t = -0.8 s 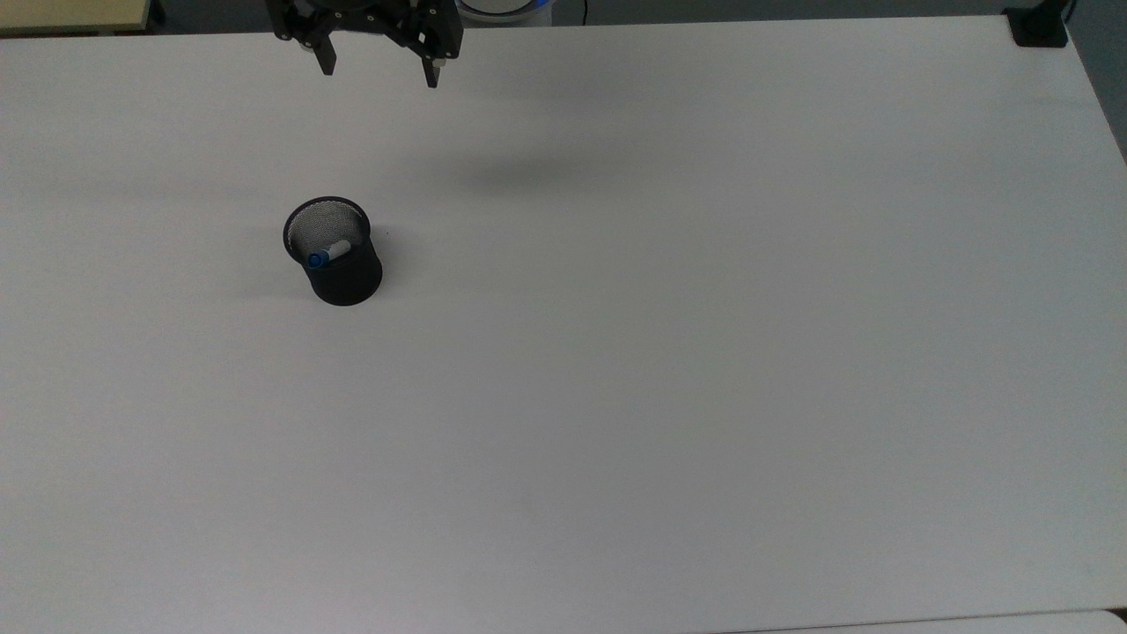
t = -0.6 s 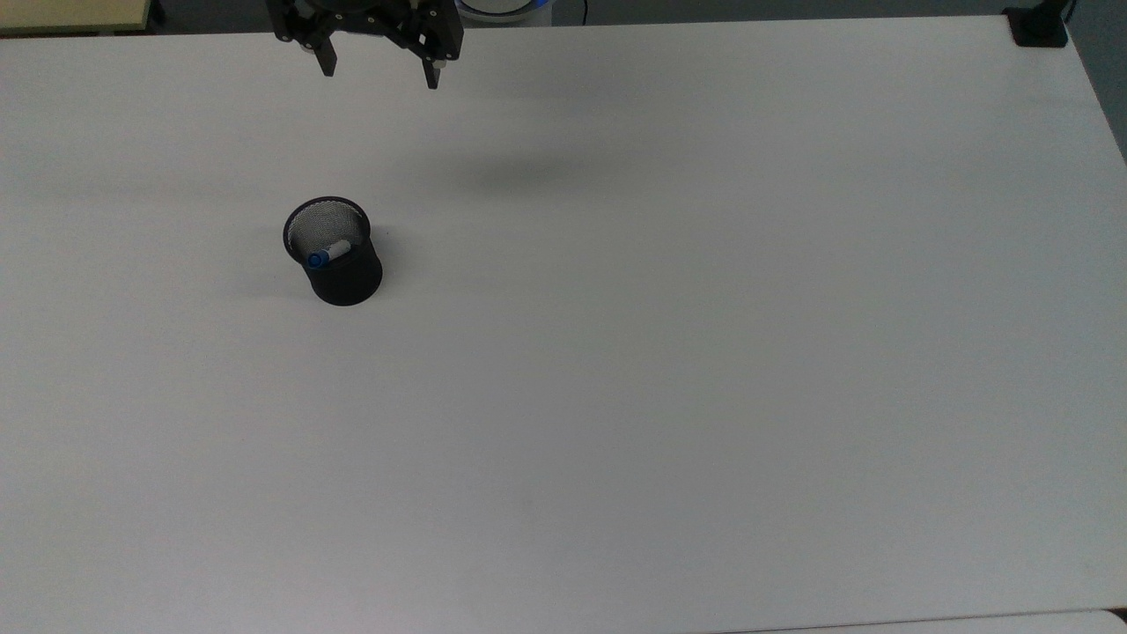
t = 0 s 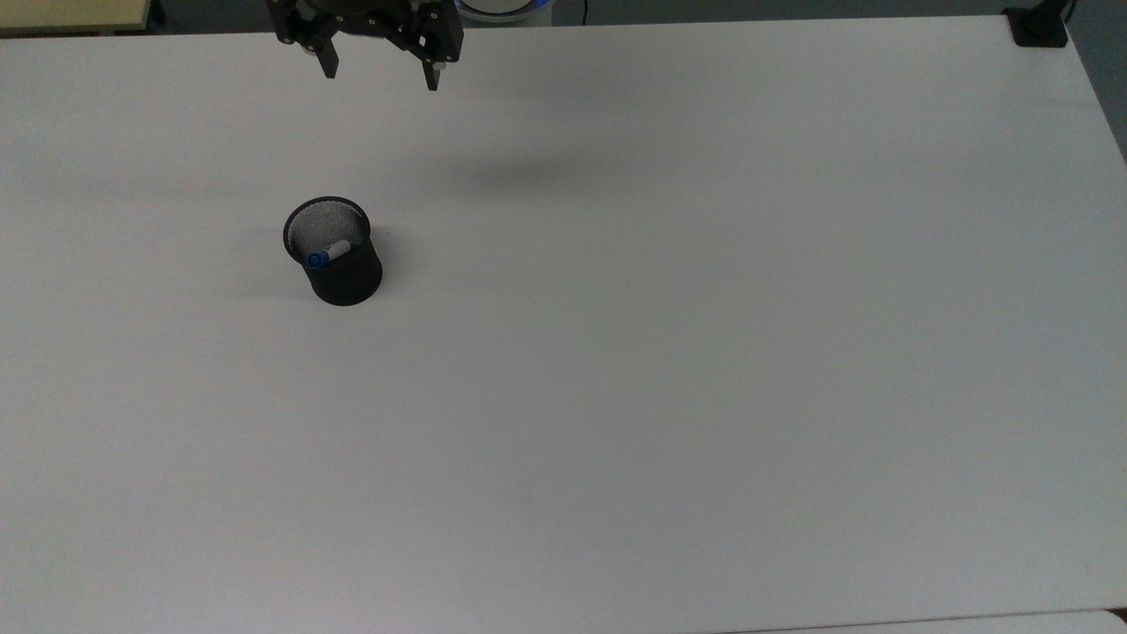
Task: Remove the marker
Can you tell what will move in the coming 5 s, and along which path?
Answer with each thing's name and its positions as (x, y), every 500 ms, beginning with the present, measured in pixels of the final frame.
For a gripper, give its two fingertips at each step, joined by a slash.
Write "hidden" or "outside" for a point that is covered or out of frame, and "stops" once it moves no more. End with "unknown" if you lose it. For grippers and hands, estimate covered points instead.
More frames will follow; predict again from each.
blue and white marker: (336, 252) (336, 252) (336, 252) (336, 252) (336, 252) (336, 252) (335, 252) (303, 234) (371, 201) (516, 176) hidden
gripper: (337, 71)/(430, 82) (331, 79)/(421, 90) (281, 138)/(372, 156) (255, 214)/(333, 227) (274, 237)/(337, 246) (298, 261)/(349, 268) (314, 268)/(330, 270) (278, 247)/(296, 249) (330, 204)/(349, 206) (512, 198)/(529, 198) (555, 218)/(570, 217)

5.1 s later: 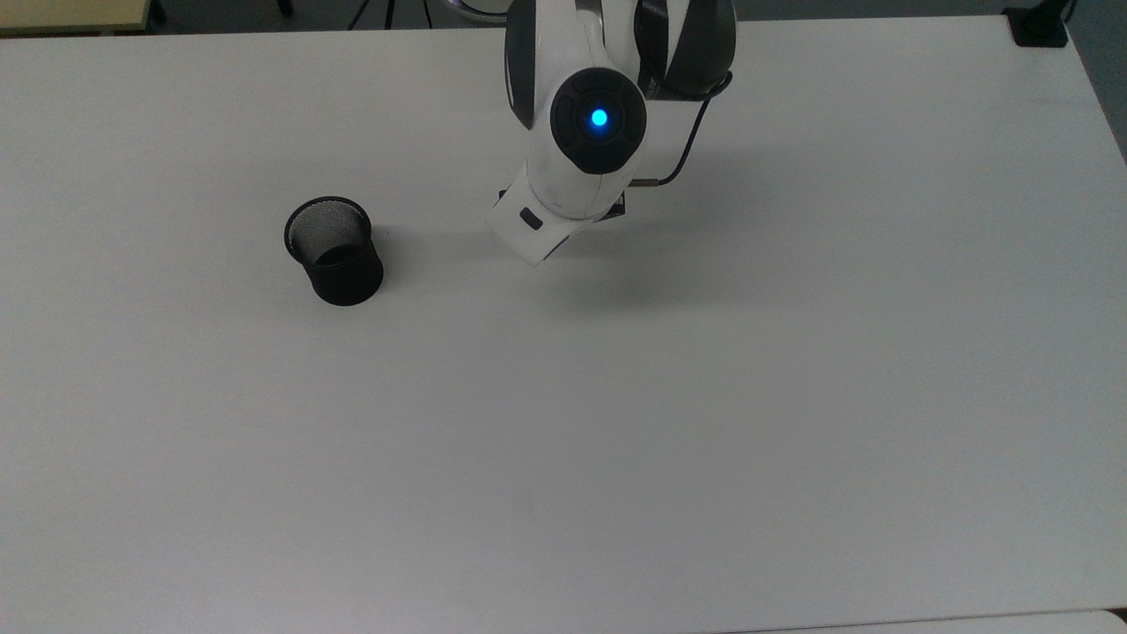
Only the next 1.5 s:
gripper: (550, 220)/(565, 220) (537, 226)/(568, 227) (524, 229)/(569, 231) (404, 156)/(494, 167)

